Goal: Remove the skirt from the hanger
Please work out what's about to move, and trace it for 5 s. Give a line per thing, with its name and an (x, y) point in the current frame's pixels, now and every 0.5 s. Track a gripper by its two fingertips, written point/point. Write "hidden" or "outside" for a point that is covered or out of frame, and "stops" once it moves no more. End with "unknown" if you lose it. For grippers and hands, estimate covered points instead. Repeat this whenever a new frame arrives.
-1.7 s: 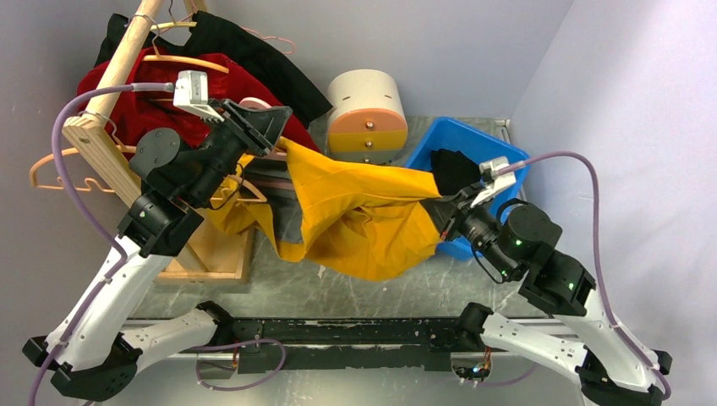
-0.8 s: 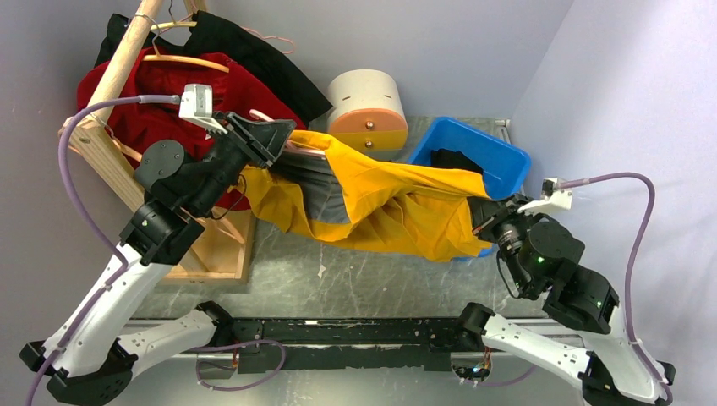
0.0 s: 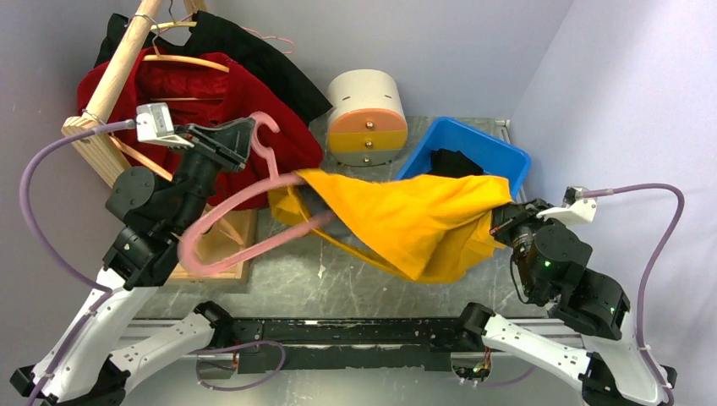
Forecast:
yellow skirt: (398, 222) (397, 237) (397, 243) (397, 243) (397, 243) (397, 243) (396, 240) (395, 217) (398, 184) (423, 107) (437, 140)
pink plastic hanger: (263, 211) (322, 298) (347, 334) stops
orange wavy hanger: (160, 179) (159, 179) (154, 176) (147, 170) (142, 166) (145, 169) (149, 171) (152, 175) (153, 177) (148, 171) (143, 170)
robot's left gripper: (245, 118)/(249, 117) (258, 109)/(258, 109) (319, 142)/(337, 147) (350, 221)/(368, 231) (340, 273)/(360, 279) (344, 279)/(361, 285) (350, 275)/(355, 277) (338, 260)/(340, 260) (330, 244)/(358, 257) (324, 243)/(353, 257) (330, 247)/(358, 261)
robot's right gripper: (497, 198)/(497, 198) (468, 184)/(469, 184) (434, 177)/(434, 177) (440, 177)/(440, 177) (442, 177)/(442, 177) (441, 180)/(442, 180) (445, 182)/(445, 182) (443, 180)/(443, 180) (435, 74)/(435, 74) outside outside

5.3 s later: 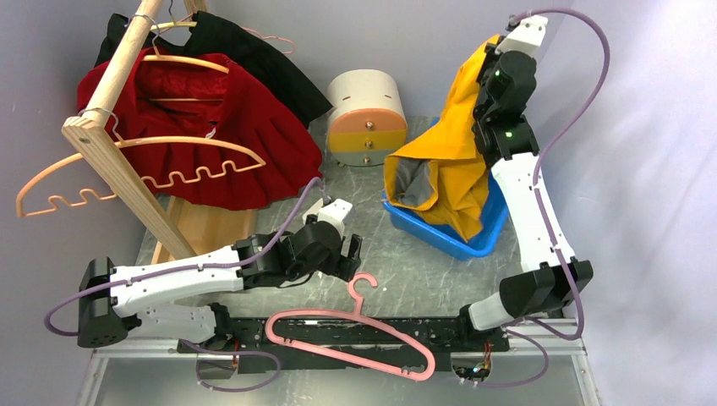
yellow skirt: (447, 162) (455, 184) (445, 195) stops
pink plastic hanger: (351, 333) (351, 333) (351, 333) (351, 333) (351, 333) (350, 330) (349, 322) (351, 294) (350, 278) (365, 273) (367, 279)
robot's left gripper: (330, 247)/(358, 261) (329, 246)/(357, 261) (330, 245)/(358, 260) (324, 238)/(353, 251) (314, 232)/(345, 244) (308, 230)/(339, 241) (305, 230)/(336, 240) (305, 223)/(337, 232) (312, 234)/(343, 243) (324, 250)/(352, 259) (345, 271)/(357, 276)
robot's right gripper: (501, 57)/(501, 57) (526, 126)/(526, 126) (455, 174)/(469, 180) (436, 159)/(464, 163) (353, 279)/(374, 265) (347, 298)/(366, 287) (346, 287)/(349, 285) (350, 251)/(354, 249) (346, 232)/(350, 230) (359, 232)/(362, 229) (359, 236)/(362, 233)

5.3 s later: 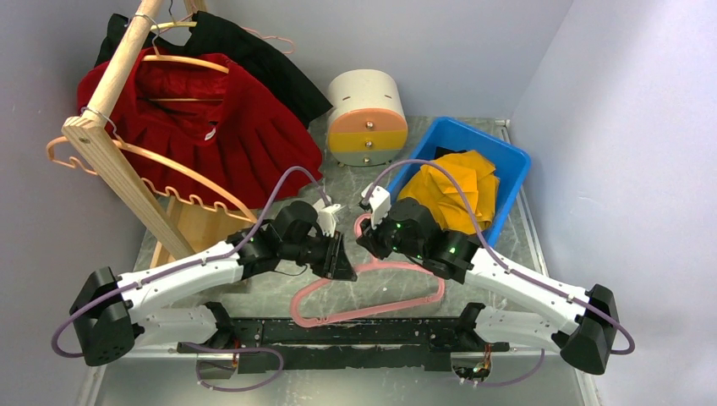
pink plastic hanger: (367, 283) (357, 256) (355, 237) (362, 227) (385, 229) (409, 231) (399, 163) (377, 142) (369, 135) (365, 133) (358, 130)
orange wavy hanger: (150, 175) (163, 160) (172, 150) (175, 147) (177, 145) (179, 143) (185, 134) (180, 141) stops
robot's left gripper: (353, 276)/(355, 276) (347, 255)/(348, 255) (340, 221)/(340, 221) (352, 225)/(353, 225) (381, 252)/(382, 253) (403, 234)/(405, 235) (392, 168)/(393, 169) (369, 147)/(370, 147) (358, 138)/(360, 137) stops
robot's right gripper: (358, 238)/(362, 235) (347, 225)/(370, 206) (362, 192)/(395, 176) (374, 201)/(407, 189) (375, 203)/(409, 189) (417, 195)/(451, 183) (406, 199)/(441, 184) (363, 223)/(389, 198) (343, 226)/(366, 200) (344, 213)/(368, 191) (351, 198)/(356, 194)

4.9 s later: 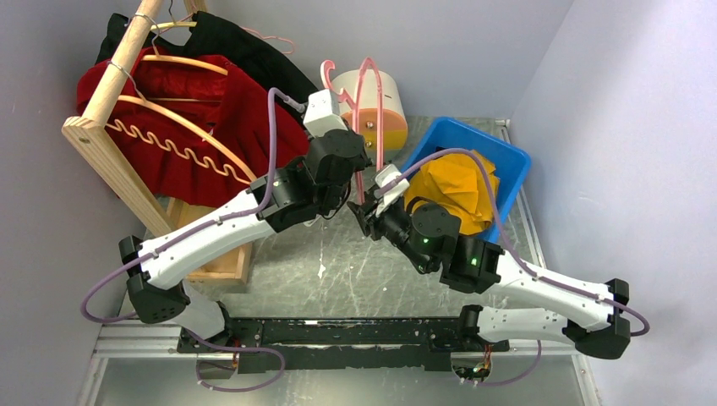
pink plastic hanger: (363, 131) (345, 128) (352, 148) (382, 180) (361, 177) (331, 162) (306, 156) (277, 139) (229, 111) (199, 106) (189, 117)
orange wavy hanger: (181, 139) (181, 139) (181, 140) (181, 139) (182, 139) (183, 139) (183, 139) (183, 139) (181, 141) (131, 128) (158, 136)
robot's left gripper: (360, 138)/(361, 138) (343, 143)/(366, 139) (367, 145)/(401, 156) (365, 167)/(386, 194) (388, 219)/(396, 253) (354, 197)/(375, 230) (313, 138)/(350, 162) (285, 94)/(328, 107) (294, 85)/(337, 93) (266, 77)/(310, 80) (260, 82)/(304, 84)
robot's right gripper: (350, 200)/(359, 192) (368, 188)/(369, 187) (389, 179)/(390, 179) (437, 177)/(438, 177) (405, 181)/(406, 180) (357, 154)/(358, 154) (350, 142)/(351, 142) (332, 126)/(332, 125) (303, 102)/(304, 101) (261, 101)/(261, 100) (248, 112)/(249, 111)

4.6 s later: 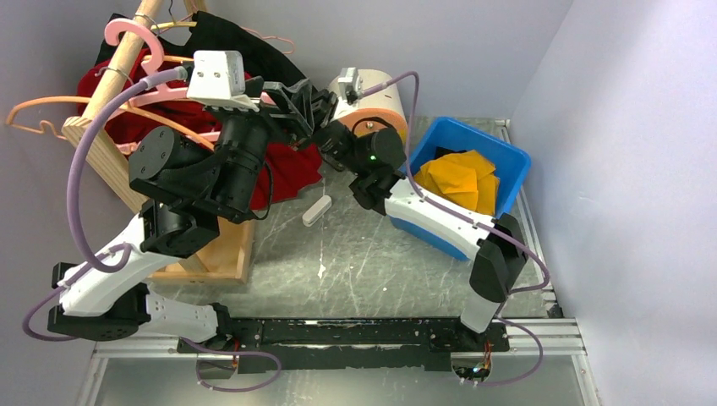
pink plastic hanger: (195, 105) (188, 119) (165, 136) (137, 157) (150, 153) (129, 159) (120, 167) (128, 161) (140, 159) (148, 162) (151, 164)
orange wavy hanger: (123, 126) (163, 138) (148, 154) (124, 170) (143, 175) (137, 175) (123, 173) (134, 174) (143, 174) (154, 179) (160, 183)
red pleated skirt: (204, 132) (204, 132) (204, 132) (204, 132) (204, 132) (204, 132) (204, 132) (204, 132) (195, 131) (184, 135) (181, 138)
robot's left gripper: (264, 77)/(309, 80) (261, 83)/(305, 85) (257, 86)/(301, 87) (243, 88)/(286, 87) (245, 93)/(290, 94) (268, 69)/(304, 69) (250, 68)/(283, 67) (218, 74)/(252, 71) (226, 82)/(259, 80) (220, 81)/(253, 79) (212, 82)/(244, 79)
robot's right gripper: (256, 103)/(257, 103) (248, 112)/(248, 112) (236, 132)/(237, 131) (219, 178)/(220, 177) (239, 199)/(251, 172) (305, 170)/(328, 152) (299, 147)/(322, 131) (253, 100)/(273, 78) (219, 127)/(233, 107) (214, 114)/(215, 113) (210, 112)/(212, 111)

